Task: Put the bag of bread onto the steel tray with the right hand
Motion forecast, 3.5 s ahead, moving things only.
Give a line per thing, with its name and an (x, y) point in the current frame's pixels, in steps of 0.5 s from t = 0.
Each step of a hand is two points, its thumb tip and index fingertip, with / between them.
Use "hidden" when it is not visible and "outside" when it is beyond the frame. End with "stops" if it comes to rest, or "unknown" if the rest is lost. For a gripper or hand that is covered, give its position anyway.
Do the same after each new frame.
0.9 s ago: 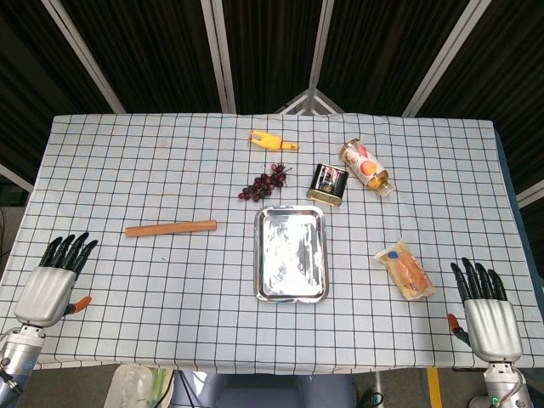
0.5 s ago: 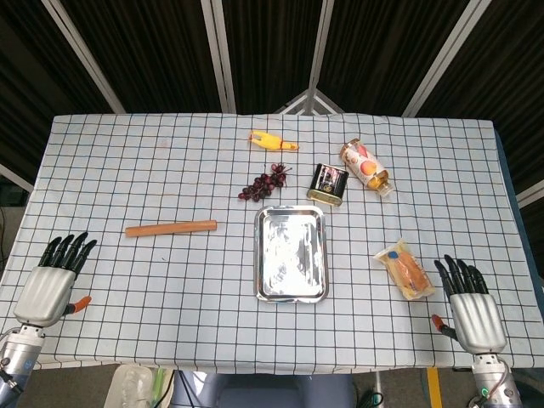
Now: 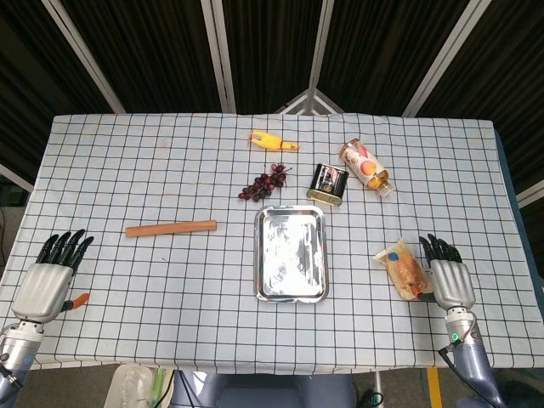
bag of bread: (405, 269) (407, 267) (397, 267) (391, 260) (345, 242) (308, 240) (290, 244) (291, 245)
right robot hand: (411, 287)/(420, 237) (413, 283)/(425, 235) (400, 281)/(403, 252) (395, 275)/(396, 245) (351, 258)/(350, 227) (315, 255)/(313, 224) (304, 269)/(300, 232) (316, 286)/(308, 235)

